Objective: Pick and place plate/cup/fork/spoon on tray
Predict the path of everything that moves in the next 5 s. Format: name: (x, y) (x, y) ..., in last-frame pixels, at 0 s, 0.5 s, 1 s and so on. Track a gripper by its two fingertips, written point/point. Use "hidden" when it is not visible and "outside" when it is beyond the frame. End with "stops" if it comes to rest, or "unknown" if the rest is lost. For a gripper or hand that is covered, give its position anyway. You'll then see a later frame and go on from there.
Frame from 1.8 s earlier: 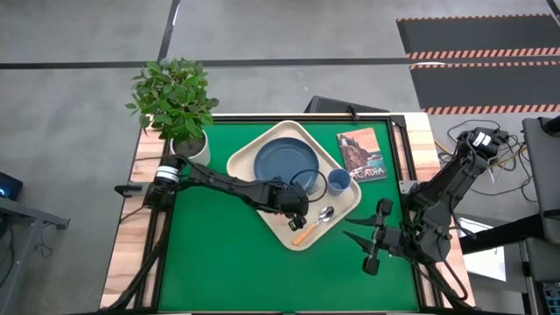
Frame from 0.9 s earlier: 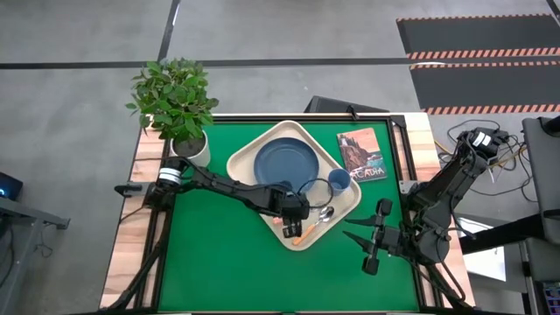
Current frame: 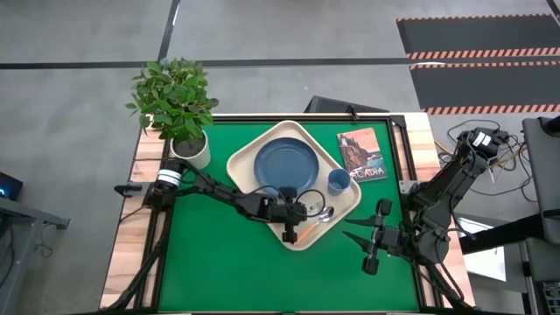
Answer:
robot's left gripper: (303, 215)/(303, 215) (305, 204)/(305, 204) (300, 210)/(300, 210) (281, 209)/(281, 210) (276, 209)/(276, 209) (275, 208)/(275, 209) stops
robot's right gripper: (342, 229)/(344, 220) (342, 229)/(344, 220) (341, 227)/(343, 221) (324, 221)/(324, 221) (307, 220)/(307, 220) (304, 222)/(304, 222) (306, 213)/(306, 213) (304, 210)/(304, 210) (303, 211)/(303, 211) (303, 205)/(303, 205) (300, 205)/(300, 205)

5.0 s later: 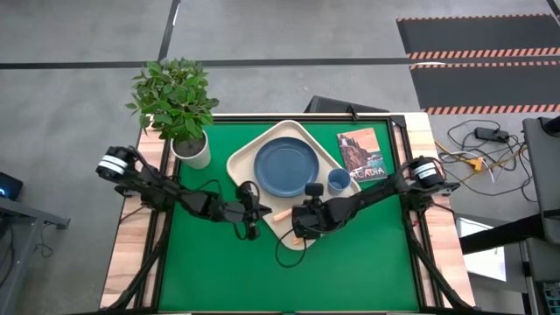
robot's left gripper: (271, 210)/(271, 210) (267, 226)/(267, 226) (244, 217)/(244, 217) (230, 200)/(230, 200) (229, 195)/(229, 196) (230, 194)/(230, 194) (232, 196)/(232, 196) (235, 200)/(235, 200) (236, 203)/(236, 203) stops
robot's right gripper: (300, 205)/(300, 205) (310, 215)/(310, 215) (332, 207)/(332, 207) (352, 193)/(352, 193) (366, 186)/(366, 186) (360, 195)/(360, 195) (359, 181)/(359, 181) stops

